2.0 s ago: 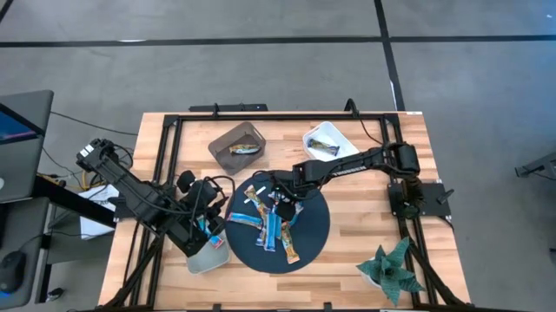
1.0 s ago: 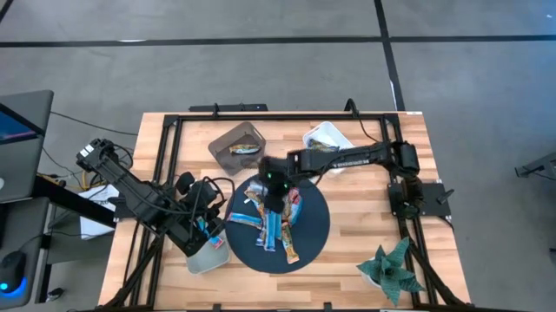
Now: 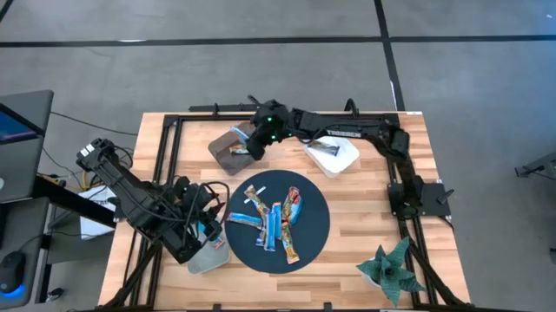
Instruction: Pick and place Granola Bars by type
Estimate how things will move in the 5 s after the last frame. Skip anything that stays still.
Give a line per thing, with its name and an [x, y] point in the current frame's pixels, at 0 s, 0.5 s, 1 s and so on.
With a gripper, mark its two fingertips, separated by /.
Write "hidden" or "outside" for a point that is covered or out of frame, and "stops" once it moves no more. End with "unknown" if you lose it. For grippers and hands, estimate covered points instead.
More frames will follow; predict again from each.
light blue granola bar: [242, 136] [237, 142] [235, 148] [235, 156] stops
robot's left gripper: [220, 195]/[225, 202] [220, 196]/[226, 203] [219, 198]/[225, 205] [224, 191]/[229, 199] [235, 202]/[238, 211] [239, 201]/[243, 210] [256, 204]/[257, 212] [251, 210]/[250, 219] [254, 221]/[252, 229] [251, 214]/[250, 221] [245, 217]/[244, 224]
robot's right gripper: [247, 141]/[247, 141] [238, 140]/[239, 139] [237, 142]/[242, 135] [282, 175]/[283, 166] [290, 203]/[289, 194] [297, 192]/[297, 184] [319, 196]/[321, 190] [323, 208]/[324, 201] stops

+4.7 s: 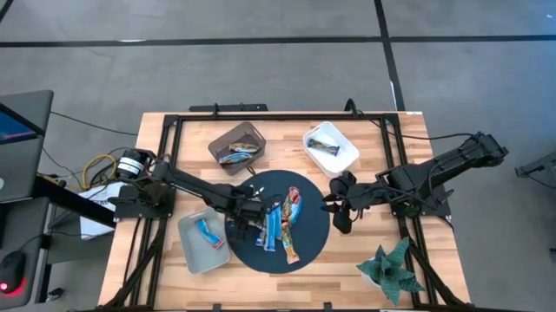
robot's left gripper: [248, 215]/[247, 223] [245, 218]/[244, 222] [249, 214]/[249, 215] [211, 217]/[212, 218] [204, 226]/[207, 227] [199, 225]/[210, 230] [212, 215]/[221, 222] [211, 210]/[220, 218] [209, 216]/[219, 224] stops
robot's right gripper: [321, 209]/[323, 201] [321, 208]/[323, 201] [321, 208]/[323, 201] [321, 205]/[322, 198] [317, 193]/[318, 186] [314, 193]/[315, 186] [291, 216]/[290, 208] [276, 234]/[271, 227] [271, 238]/[264, 231] [274, 230]/[264, 221] [278, 230]/[268, 221]

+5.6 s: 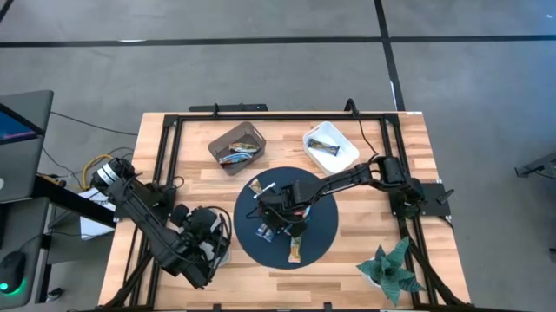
bright blue granola bar: [275, 224] [274, 221] [273, 219] [273, 218] [273, 217] [274, 217] [276, 197] [296, 153] [322, 132] [333, 142] [340, 152]
robot's left gripper: [210, 214]/[220, 222] [210, 214]/[220, 222] [210, 214]/[220, 222] [210, 214]/[220, 222] [210, 214]/[220, 222] [210, 214]/[220, 222] [210, 214]/[220, 222] [212, 212]/[221, 221] [216, 205]/[225, 215] [218, 198]/[227, 207] [222, 200]/[231, 209]
robot's right gripper: [278, 221]/[274, 216] [277, 217]/[277, 216] [277, 214]/[275, 210] [278, 216]/[273, 208] [280, 217]/[276, 209] [279, 214]/[278, 213] [278, 203]/[278, 201] [305, 159]/[306, 158] [338, 130]/[338, 129] [336, 142]/[337, 141] [334, 144]/[341, 137]

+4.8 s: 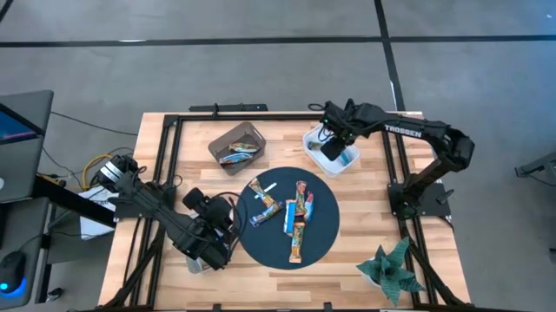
orange-brown granola bar: [263, 194] [263, 194] [263, 194] [263, 194] [263, 194] [263, 194] [263, 194] [263, 190] [263, 177] [246, 151] [243, 149]
robot's left gripper: [219, 200]/[228, 209] [239, 203]/[246, 214] [260, 193]/[260, 205] [271, 190]/[266, 200] [267, 188]/[263, 197] [264, 187]/[259, 197] [263, 189]/[259, 198] [260, 190]/[260, 193] [260, 171]/[260, 173] [243, 140]/[244, 142] [235, 134]/[238, 139]
robot's right gripper: [336, 145]/[341, 141] [330, 148]/[337, 137] [344, 172]/[346, 160] [349, 195]/[350, 183] [356, 201]/[357, 190] [356, 200]/[357, 191] [357, 199]/[357, 191] [357, 199]/[358, 190] [357, 199]/[358, 190] [356, 201]/[357, 193] [352, 204]/[354, 197]

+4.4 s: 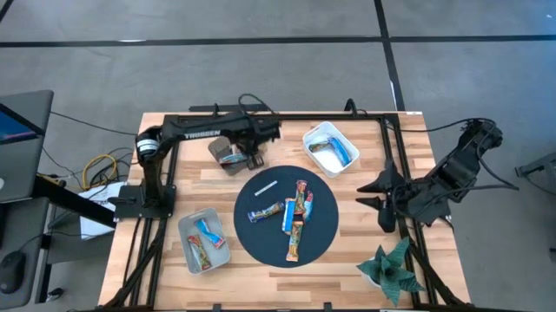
robot's left gripper: [247, 146]/[248, 148] [235, 135]/[237, 138] [232, 132]/[237, 141] [236, 137]/[241, 148] [221, 156]/[226, 170] [225, 185]/[231, 201] [226, 193]/[233, 208] [223, 196]/[230, 211] stops
robot's right gripper: [356, 200]/[357, 191] [352, 204]/[354, 197] [351, 202]/[353, 195] [346, 203]/[348, 196] [317, 202]/[316, 194] [289, 208]/[288, 200] [272, 219]/[268, 206] [271, 223]/[267, 209] [274, 222]/[271, 208] [274, 214]/[273, 202] [276, 210]/[275, 206]

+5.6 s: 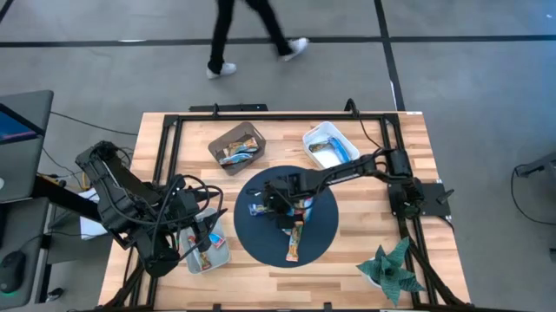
dark blue granola bar: [267, 207] [266, 192] [294, 157] [319, 139] [327, 145] [326, 151] [326, 155] stops
robot's left gripper: [220, 194]/[227, 209] [220, 193]/[227, 208] [219, 192]/[226, 207] [218, 190]/[225, 205] [218, 190]/[225, 205] [220, 188]/[228, 202] [256, 195]/[260, 210] [272, 191]/[280, 201] [286, 207]/[295, 215] [288, 212]/[299, 221] [284, 217]/[296, 226]
robot's right gripper: [275, 209]/[275, 208] [274, 195]/[274, 195] [300, 155]/[300, 154] [329, 142]/[329, 142] [334, 148]/[337, 146] [328, 150]/[335, 140] [333, 173]/[336, 159] [341, 187]/[345, 172] [353, 191]/[357, 176] [356, 193]/[360, 177] [358, 193]/[361, 177]

